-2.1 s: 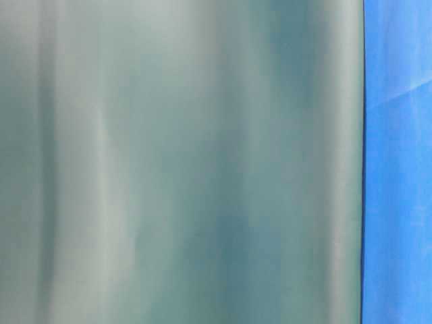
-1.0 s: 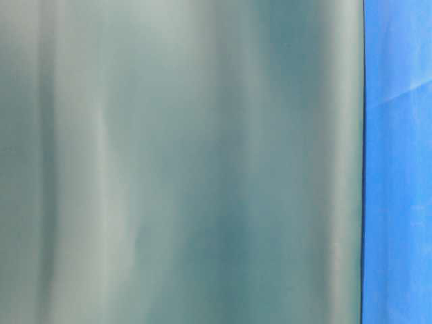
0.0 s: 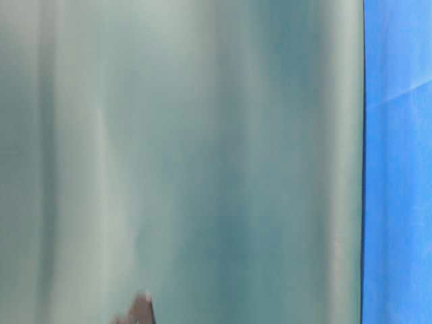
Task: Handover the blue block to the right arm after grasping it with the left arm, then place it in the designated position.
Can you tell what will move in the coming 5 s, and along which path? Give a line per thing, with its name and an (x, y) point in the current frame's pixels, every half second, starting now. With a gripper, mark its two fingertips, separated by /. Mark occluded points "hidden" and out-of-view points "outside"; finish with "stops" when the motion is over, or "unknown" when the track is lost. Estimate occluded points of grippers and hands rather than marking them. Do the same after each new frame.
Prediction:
robot's left gripper: (126, 302)/outside (119, 155)/(90, 150) (138, 93)/(115, 70) (189, 81)/(181, 56) (250, 88)/(260, 69) (250, 85)/(261, 68) (250, 85)/(261, 68) (268, 83)/(283, 65) (356, 88)/(394, 69) outside outside

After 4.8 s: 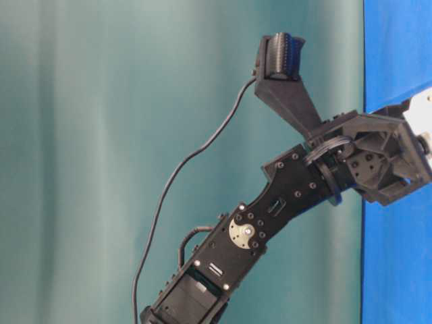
blue block: hidden hidden hidden (335, 92) (247, 90) (210, 89) (211, 90) (204, 94) (196, 99) (187, 104) (126, 143)
robot's left gripper: outside outside outside (327, 90)/(344, 82) (232, 85)/(235, 75) (216, 88)/(217, 78) (216, 88)/(216, 78) (216, 88)/(216, 79) (217, 88)/(218, 79) (201, 95)/(200, 87) (137, 130)/(126, 127)

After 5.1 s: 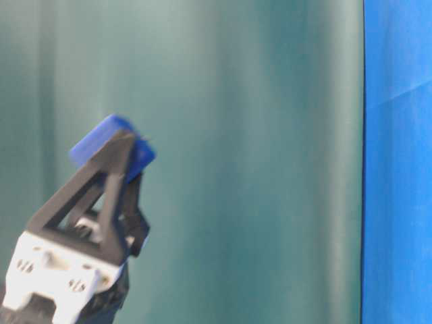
blue block: (112, 152) (85, 182) stops
robot's left gripper: (121, 141)/(108, 139) (88, 169)/(70, 172) (89, 169)/(70, 173) (91, 170)/(71, 173) (91, 170)/(70, 173) (91, 170)/(70, 173) (91, 169)/(70, 173) (91, 170)/(70, 173) stops
robot's right gripper: outside outside outside outside outside outside outside outside outside (82, 41)/outside (76, 149)/outside

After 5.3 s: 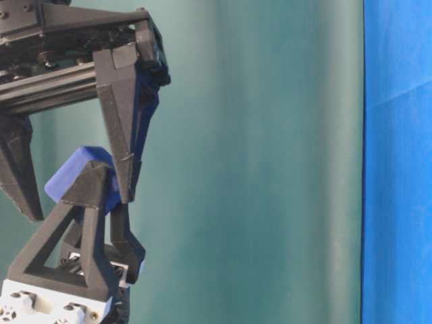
blue block: (89, 183) (90, 183) (91, 184) (91, 184) (89, 183) (75, 130) (67, 75) (66, 41) (65, 10) (78, 3) (97, 3)
robot's left gripper: (97, 170)/(76, 174) (96, 170)/(76, 174) (98, 171)/(76, 174) (99, 171)/(77, 173) (96, 168)/(53, 176) (94, 182)/(50, 194) (95, 206)/(52, 227) stops
robot's right gripper: (79, 179)/outside (82, 182)/(17, 192) (87, 183)/(32, 192) (86, 183)/(31, 192) (87, 183)/(32, 192) (78, 138)/(23, 148) (47, 21)/outside (62, 13)/(9, 27) outside/(14, 14) outside/(52, 1) outside/(59, 1)

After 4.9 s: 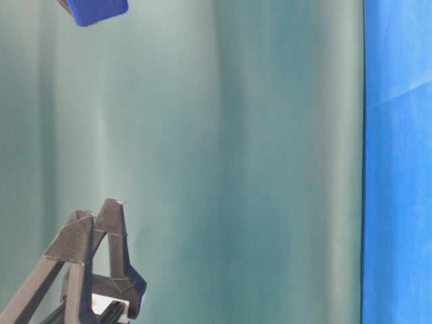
blue block: (97, 3) (97, 3) (98, 3) (117, 2) hidden hidden (269, 10) (362, 50) (427, 89) hidden hidden
robot's right gripper: outside/(60, 2) outside/(61, 1) outside/(60, 1) outside/(74, 4) outside outside (238, 25)/(239, 37) (343, 98)/(333, 101) (410, 138)/(396, 137) outside/(426, 157) outside/(428, 162)

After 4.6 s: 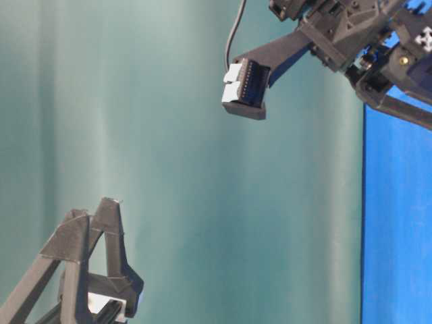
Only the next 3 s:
robot's right gripper: outside/(428, 160) outside/(427, 162) outside/(426, 162) outside/(418, 161) (330, 148)/(329, 145) (186, 74)/(209, 81) (110, 7)/(146, 27)

